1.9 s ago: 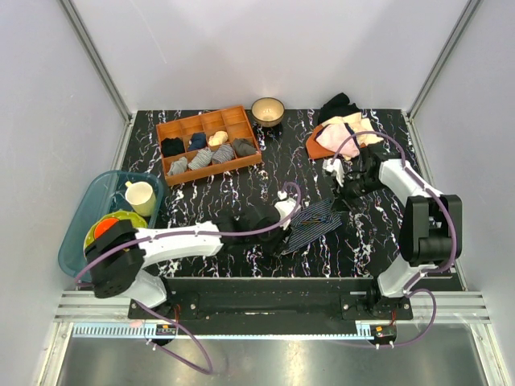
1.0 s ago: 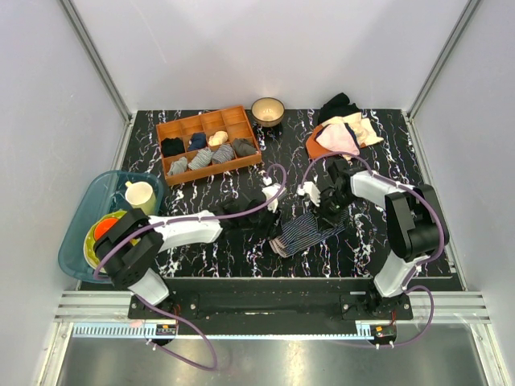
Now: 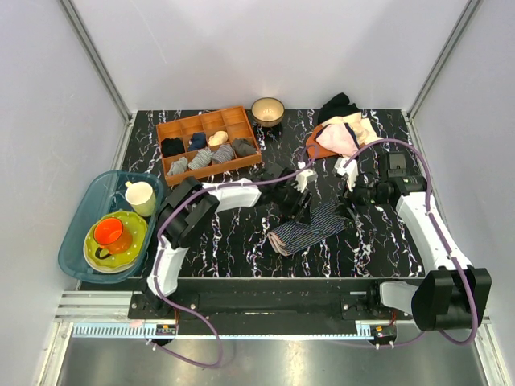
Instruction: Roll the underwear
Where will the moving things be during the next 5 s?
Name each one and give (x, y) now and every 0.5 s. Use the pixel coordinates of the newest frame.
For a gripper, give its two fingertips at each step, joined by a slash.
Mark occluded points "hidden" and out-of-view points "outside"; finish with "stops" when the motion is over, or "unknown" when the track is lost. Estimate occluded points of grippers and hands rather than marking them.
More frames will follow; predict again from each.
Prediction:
navy striped underwear: (308, 229) (287, 220) (264, 214) (260, 214) (260, 214) (260, 214) (262, 214) (264, 214) (266, 215) (268, 216) (270, 217)
left gripper: (299, 224)/(310, 224) (279, 219)/(286, 216) (256, 217)/(261, 210) (247, 216)/(246, 202) (220, 222)/(223, 205) (222, 240)/(225, 225) (232, 244)/(235, 229) (242, 237)/(244, 221) (239, 241)/(245, 224) (233, 249)/(243, 231) (226, 257)/(242, 238)
right gripper: (335, 212)/(354, 220) (330, 217)/(352, 224) (325, 232)/(349, 237) (293, 248)/(313, 248) (261, 249)/(276, 244) (260, 249)/(274, 243) (271, 249)/(282, 244) (275, 249)/(288, 244) stops

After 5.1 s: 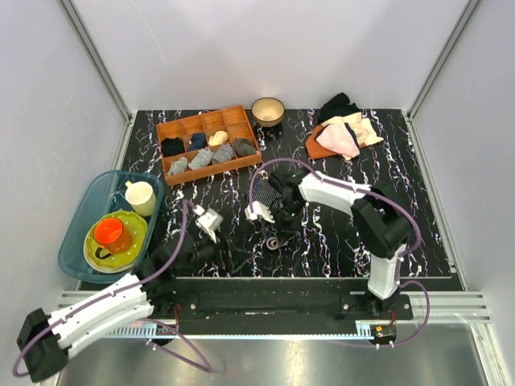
navy striped underwear: (271, 215) (272, 214) (272, 214) (272, 214) (274, 214) (274, 214) (273, 214) (273, 215) (281, 225) (287, 227) (287, 226)
left gripper: (233, 273)/(253, 255) (248, 269)/(263, 253) (263, 266)/(274, 251) (272, 260)/(281, 247) (269, 248)/(277, 241) (266, 240)/(273, 236) (260, 235)/(267, 230) (251, 237)/(261, 227) (233, 274)/(255, 258) (263, 276)/(277, 263) (287, 265)/(293, 252)
right gripper: (278, 236)/(289, 234) (276, 230)/(288, 229) (274, 224)/(287, 225) (276, 219)/(291, 220) (296, 214)/(313, 209) (301, 231)/(320, 227) (286, 247)/(298, 241) (281, 244)/(291, 238) (287, 241)/(298, 239) (291, 236)/(303, 236) (292, 231)/(305, 232)

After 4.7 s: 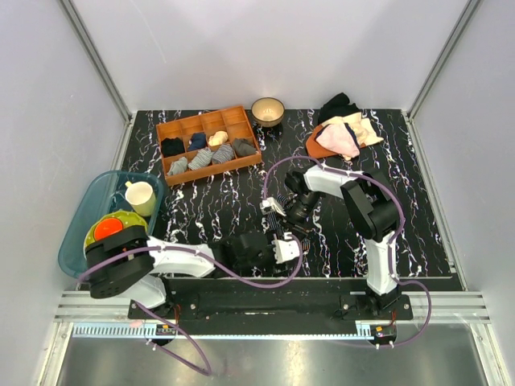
navy striped underwear: (287, 227) (287, 226) (287, 225) (291, 227) (295, 226) (295, 227) (298, 229) (299, 229) (303, 226) stops
left gripper: (282, 268)/(289, 254) (292, 262)/(296, 251) (277, 250)/(282, 244) (284, 247)/(290, 244) (277, 241)/(284, 238) (256, 235)/(274, 229) (266, 245)/(279, 234) (283, 253)/(290, 241) (292, 250)/(298, 242) (292, 241)/(298, 237) (289, 232)/(295, 229)
right gripper: (291, 232)/(305, 234) (292, 229)/(306, 231) (316, 209)/(335, 207) (313, 255)/(332, 254) (307, 254)/(319, 249) (305, 249)/(316, 244) (307, 236)/(320, 235) (307, 227)/(320, 229) (308, 221)/(322, 222) (325, 231)/(344, 232) (323, 248)/(343, 247)

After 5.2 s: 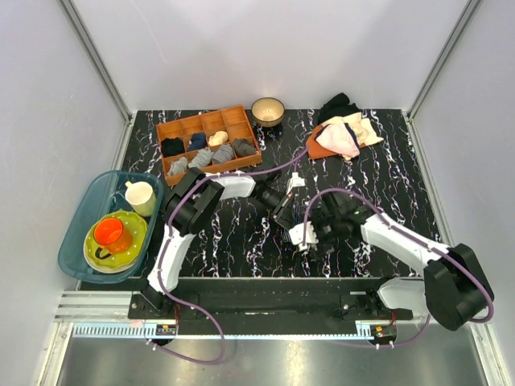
navy striped underwear: (303, 225) (304, 223) (306, 229) (312, 232) (314, 231) (314, 232) (316, 235) (318, 236) (318, 236) (284, 207) (247, 176)
left gripper: (288, 230)/(294, 227) (273, 227)/(283, 222) (258, 237)/(278, 225) (289, 244)/(299, 233) (296, 239)/(305, 234) (293, 235)/(304, 235) (299, 237)/(307, 236) (283, 225)/(300, 225) (296, 228)/(310, 228) (266, 204)/(276, 202) (233, 178)/(240, 174)
right gripper: (314, 254)/(332, 252) (308, 243)/(321, 239) (314, 236)/(327, 234) (318, 227)/(330, 228) (321, 220)/(337, 222) (332, 232)/(354, 236) (328, 236)/(342, 238) (328, 236)/(342, 238) (328, 236)/(342, 238) (322, 230)/(338, 234) (315, 222)/(334, 229)

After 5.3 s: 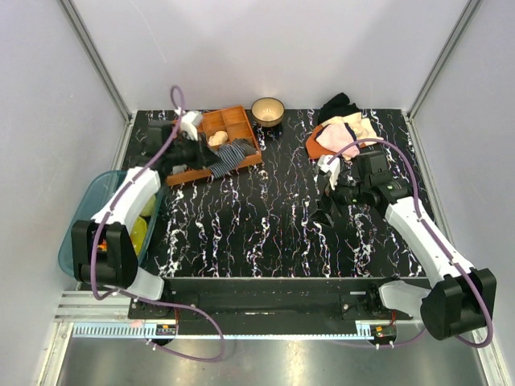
navy striped underwear: (226, 159) (211, 126) (205, 123) (205, 119) (195, 139) (190, 150) (194, 153) (198, 156) (198, 168) (188, 175) (179, 177)
orange wooden divider tray: (208, 145) (208, 145) (208, 145) (208, 145) (208, 145) (208, 145) (215, 157) (222, 173) (227, 191) (229, 199) (229, 200)
left gripper: (215, 163)/(219, 158) (200, 130)/(204, 124) (194, 127)/(198, 121) (194, 123)/(197, 118) (183, 145)/(187, 139) (180, 158)/(183, 151) (183, 161)/(187, 155) (188, 163)/(191, 157) (188, 173)/(192, 168) (178, 180)/(183, 175) (170, 182)/(175, 177)
right gripper: (311, 218)/(332, 226) (311, 215)/(333, 224) (311, 219)/(333, 226) (297, 204)/(318, 208) (256, 172)/(268, 170) (239, 170)/(249, 166) (244, 181)/(253, 176) (251, 193)/(260, 188) (252, 213)/(260, 208) (253, 224)/(261, 219) (253, 225)/(262, 220)

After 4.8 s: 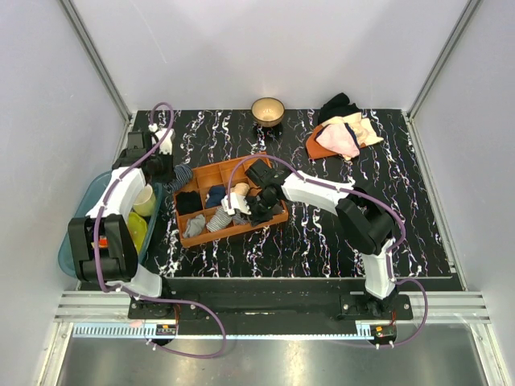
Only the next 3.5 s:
left gripper: (170, 182)/(175, 177) (175, 179)/(180, 175) (180, 179)/(185, 174) (179, 180)/(188, 176) (178, 174)/(191, 171) (181, 170)/(194, 165) (206, 196)/(217, 190) (231, 221)/(239, 216)
right gripper: (253, 225)/(262, 220) (253, 225)/(262, 220) (253, 225)/(262, 220) (253, 225)/(262, 220) (253, 225)/(264, 220) (257, 222)/(275, 217) (281, 209)/(301, 210) (305, 196)/(328, 204)

